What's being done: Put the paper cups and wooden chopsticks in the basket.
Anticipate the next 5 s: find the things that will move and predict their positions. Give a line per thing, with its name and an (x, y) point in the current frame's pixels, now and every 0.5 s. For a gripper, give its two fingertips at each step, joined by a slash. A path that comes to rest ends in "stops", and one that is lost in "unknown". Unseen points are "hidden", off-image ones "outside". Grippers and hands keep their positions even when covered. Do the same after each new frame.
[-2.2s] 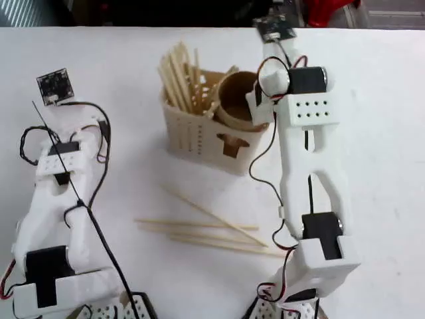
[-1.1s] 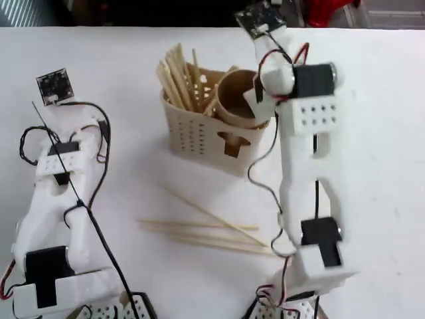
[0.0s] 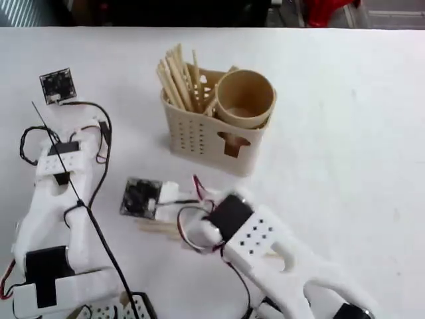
wooden chopstick: (197, 224) (198, 222) (199, 220) (202, 210) (193, 168) (184, 117) (182, 72) (186, 78) (189, 94) stops
right gripper: (201, 230)/(211, 209) (202, 227)/(210, 211) (202, 225)/(208, 213) (204, 214)/(208, 206) (192, 171)/(197, 166) (183, 122)/(189, 119) (181, 81)/(189, 79) (178, 79)/(193, 72) (189, 162)/(202, 146) (201, 211)/(208, 197) (205, 208)/(210, 199)

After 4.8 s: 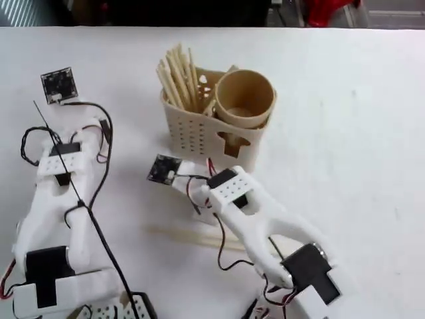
wooden chopstick: hidden hidden (219, 209) (219, 209) hidden hidden hidden hidden hidden hidden (191, 148)
right gripper: (205, 211)/(210, 201) (205, 204)/(209, 196) (203, 186)/(208, 181) (196, 185)/(202, 175) (192, 213)/(199, 196) (199, 211)/(204, 198) (202, 204)/(206, 197) (203, 213)/(210, 199) (202, 209)/(206, 202) (196, 179)/(200, 174) (190, 150)/(195, 146)

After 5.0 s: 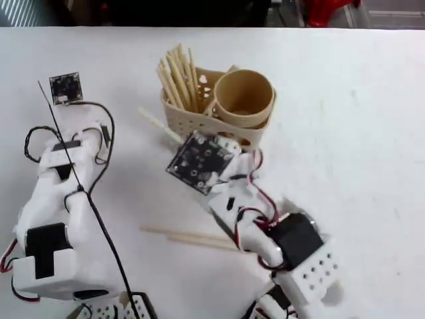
beige plastic basket: (216, 123) (216, 123) (216, 123) (216, 123) (211, 143) (213, 127) (214, 117) stops
brown paper cup: (244, 98) (244, 98) (244, 98) (244, 98) (239, 138) (240, 109) (241, 90) stops
wooden chopstick: (191, 148) (186, 116) (180, 85) (184, 89) hidden (185, 98) stops
wooden chopstick: (201, 236) (201, 236) (201, 236) (201, 236) (201, 236) (201, 236) (201, 236) (201, 236) (201, 236) (201, 235) (201, 203)
wooden chopstick: (227, 247) (227, 247) (227, 247) (227, 247) (227, 247) (227, 247) (227, 247) (227, 247) (227, 245) (226, 242) (223, 210)
right gripper: (190, 150)/(195, 146) (181, 107)/(189, 101) (171, 65)/(184, 56) (175, 78)/(191, 67) (191, 180)/(203, 163) (202, 160)/(215, 144) (196, 173)/(207, 155) (193, 225)/(200, 205) (196, 243)/(201, 228) (195, 240)/(199, 231) (195, 205)/(198, 198)

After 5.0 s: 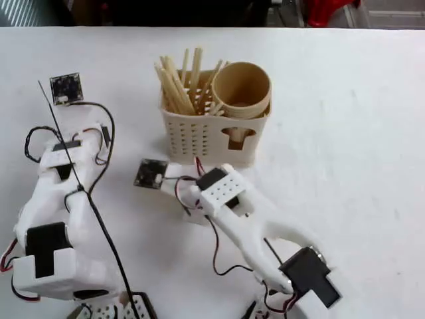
wooden chopstick: (201, 203) (191, 145) (182, 86) (176, 37) (185, 29) (189, 47) (196, 86) (198, 95) stops
wooden chopstick: (223, 210) (209, 155) (195, 101) (185, 54) (191, 45) (192, 63) (201, 89) (203, 95) stops
left gripper: (84, 152)/(93, 150) (84, 152)/(93, 150) (84, 152)/(93, 150) (84, 151)/(94, 149) (88, 151)/(97, 149) (88, 151)/(97, 149) (88, 151)/(97, 149) (86, 146)/(95, 144) (79, 139)/(88, 137) (78, 149)/(87, 147) (84, 169)/(93, 166)
right gripper: (195, 205)/(198, 198) (183, 143)/(188, 136) (172, 80)/(179, 75) (164, 26)/(173, 21) (170, 15)/(181, 11) (183, 42)/(191, 40) (194, 45)/(211, 39) (220, 132)/(236, 124) (254, 195)/(264, 188) (270, 217)/(277, 212) (270, 226)/(277, 222)

